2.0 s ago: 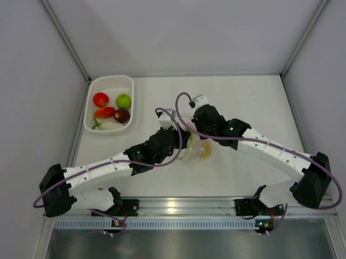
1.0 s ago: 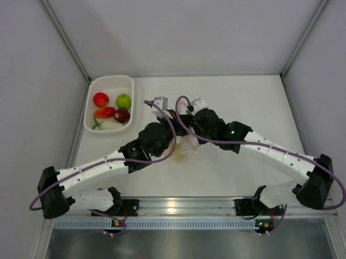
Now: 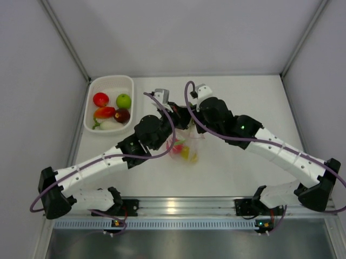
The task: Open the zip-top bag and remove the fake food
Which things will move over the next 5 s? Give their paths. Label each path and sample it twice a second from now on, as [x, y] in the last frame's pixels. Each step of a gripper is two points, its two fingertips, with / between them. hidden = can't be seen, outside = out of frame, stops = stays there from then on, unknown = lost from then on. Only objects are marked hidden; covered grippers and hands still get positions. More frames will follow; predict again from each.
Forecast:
clear zip-top bag: [184, 137] [183, 137] [185, 133] [187, 129] [193, 125] [199, 125] stops
white cauliflower with green leaves: [187, 120] [183, 115] [172, 110] [157, 109] [139, 112] [133, 109] [114, 107] [107, 100] stops
bright red round fruit: [177, 146] [176, 144] [175, 143] [176, 141] [184, 136] [190, 134] stops
small yellow banana bunch: [188, 154] [190, 155] [190, 153] [190, 151] [197, 148] [204, 146] stops
orange-red tomato: [101, 99] [101, 99] [101, 99] [101, 99] [101, 99] [101, 99] hidden hidden [103, 90] stops
robot's left gripper: [194, 107]/[194, 107] [183, 102]/[183, 102] [168, 100]/[168, 100] [143, 94]/[143, 94] [132, 93]/[132, 93] [128, 95]/[128, 95] [106, 90]/[106, 90] [103, 86]/[107, 83] [102, 79]/[117, 68] [146, 85]/[165, 81] [173, 114]/[190, 115]
robot's right gripper: [194, 120]/[194, 120] [195, 121]/[195, 121] [203, 115]/[203, 115] [206, 113]/[206, 113] [212, 112]/[213, 112] [217, 114]/[217, 114] [218, 115]/[218, 115] [217, 116]/[217, 116] [215, 116]/[215, 116] [211, 115]/[212, 115] [212, 114]/[212, 114]

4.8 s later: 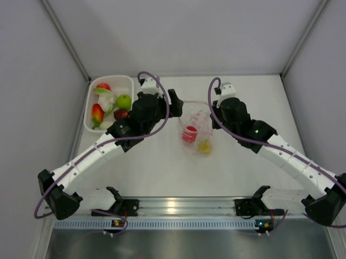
clear zip-top bag: [196, 126] [198, 127] [199, 128] [194, 131] [190, 133] [193, 134] [194, 136] [191, 136] [187, 138] [186, 142] [191, 144]
bright red round fruit: [189, 134] [192, 133] [195, 132] [195, 135] [195, 136] [194, 136] [190, 138] [186, 143] [183, 147] [185, 151] [196, 153]
small yellow banana bunch: [204, 147] [206, 145] [206, 145] [206, 149] [204, 152] [198, 155] [198, 157] [198, 157] [197, 157] [199, 157] [209, 159]
robot's left gripper: [161, 103]/[181, 102] [175, 122]/[180, 122] [176, 120]/[176, 120] [167, 125]/[167, 125] [169, 120]/[169, 120] [178, 118]/[178, 118] [182, 120]/[182, 120] [178, 124]/[178, 124] [168, 128]/[168, 128] [166, 132]/[166, 132] [166, 135]/[166, 135]
robot's right gripper: [211, 115]/[212, 114] [215, 114]/[215, 114] [227, 109]/[228, 108] [208, 124]/[208, 124] [203, 118]/[206, 116] [191, 116]/[194, 114] [191, 118]/[193, 117] [185, 126]/[187, 126] [180, 138]/[181, 138] [175, 144]/[185, 139] [181, 147]/[195, 141]

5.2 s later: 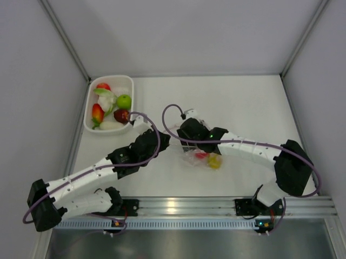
clear zip-top bag: [196, 145] [197, 146] [196, 145] [195, 145] [196, 149] [198, 145] [181, 144] [173, 141] [175, 138] [171, 135] [167, 135]
bright red round fruit: [202, 153] [200, 155] [197, 155] [197, 155] [199, 158] [199, 152] [178, 149] [172, 142] [170, 136] [170, 138] [173, 142]
small yellow banana bunch: [214, 161] [212, 163] [211, 161] [213, 160] [215, 161] [217, 160] [194, 157] [188, 151] [195, 145] [181, 146] [178, 152]
robot's left gripper: [168, 136]/[168, 136] [171, 133]/[171, 133] [171, 132]/[171, 132] [171, 134]/[171, 134] [173, 137]/[173, 137] [171, 135]/[171, 135] [159, 129]/[159, 129] [144, 128]/[144, 128] [149, 131]/[149, 131] [150, 128]/[150, 128] [146, 125]/[146, 125]
robot's right gripper: [185, 144]/[199, 139] [195, 150]/[207, 145] [188, 150]/[202, 144] [187, 152]/[201, 146] [190, 158]/[203, 151] [189, 151]/[203, 145] [169, 147]/[182, 137] [158, 145]/[170, 132] [157, 136]/[171, 126] [152, 138]/[165, 127] [158, 149]/[167, 133]

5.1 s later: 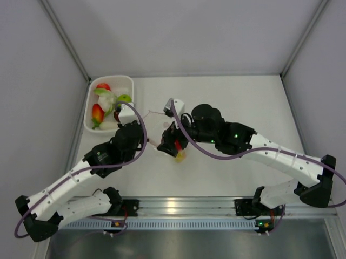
clear zip-top bag: [166, 135] [162, 138] [141, 146] [119, 152] [119, 148] [118, 152] [121, 154] [127, 151] [139, 145] [157, 137] [175, 129]
bright red round fruit: [175, 144] [168, 106] [159, 88] [133, 95] [121, 112] [119, 110] [118, 118] stops
small yellow banana bunch: [180, 154] [178, 152] [151, 161] [111, 164] [122, 157] [119, 160] [122, 162] [124, 165] [134, 164] [161, 153] [187, 142]
robot's left gripper: [143, 126]/[143, 126] [131, 134]/[131, 134] [120, 135]/[120, 135] [102, 138]/[102, 138] [99, 138]/[99, 138] [101, 140]/[101, 140] [104, 142]/[104, 142] [111, 139]/[111, 139] [125, 129]/[125, 129] [136, 119]/[136, 119] [153, 116]/[153, 116]
robot's right gripper: [158, 146]/[167, 131] [152, 104]/[164, 95] [143, 85]/[155, 78] [118, 94]/[130, 87] [106, 111]/[118, 103] [106, 108]/[118, 100] [106, 110]/[120, 99] [127, 88]/[146, 80] [155, 117]/[168, 111] [162, 133]/[166, 131] [200, 115]/[200, 115]

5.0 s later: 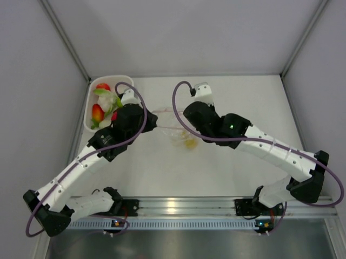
clear zip-top bag: [177, 128] [183, 131] [188, 134] [185, 133] [184, 131] [182, 131] [183, 134] [195, 136] [197, 137] stops
small yellow banana bunch: [189, 141] [197, 144] [202, 146] [197, 143] [196, 143] [194, 144] [195, 146] [207, 141] [210, 139] [211, 141] [212, 138]
robot's left gripper: [155, 117]/[155, 117] [163, 125]/[163, 125] [164, 118]/[174, 118] [163, 112]/[172, 113] [184, 121]/[184, 121] [185, 130]/[185, 130] [187, 135]/[187, 135] [192, 150]/[192, 150] [196, 158]/[196, 158] [196, 154]/[196, 154] [187, 147]/[187, 147]
robot's right gripper: [202, 115]/[203, 115] [210, 123]/[210, 123] [203, 123]/[203, 123] [198, 121]/[198, 121] [193, 118]/[193, 118] [186, 119]/[186, 119] [181, 122]/[181, 122] [188, 122]/[188, 122] [187, 124]/[187, 124] [199, 123]/[199, 123] [200, 123]/[200, 123]

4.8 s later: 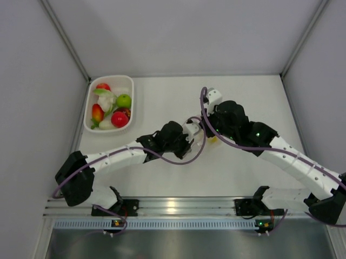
clear zip-top bag: [198, 136] [200, 134] [201, 133] [194, 128] [174, 122] [170, 122] [171, 121] [173, 122] [176, 121] [183, 119] [188, 120]
small yellow banana bunch: [212, 138] [212, 139] [213, 140] [206, 137] [188, 137] [174, 136] [170, 135] [170, 135] [174, 132] [184, 126] [189, 124]
robot's left gripper: [190, 150]/[190, 150] [187, 145]/[187, 145] [190, 149]/[190, 149] [180, 141]/[180, 141] [170, 135]/[170, 135] [169, 134]/[169, 134] [169, 134]/[169, 134] [168, 133]/[168, 133] [176, 136]/[176, 136] [178, 136]/[178, 136] [187, 138]/[187, 138]
robot's right gripper: [199, 124]/[199, 124] [201, 121]/[202, 120] [194, 116]/[194, 116] [192, 120]/[192, 120] [187, 124]/[187, 124] [179, 126]/[185, 124] [179, 109]/[189, 105] [176, 110]/[176, 110] [186, 107]/[186, 107] [190, 108]/[190, 108] [199, 104]/[199, 104]

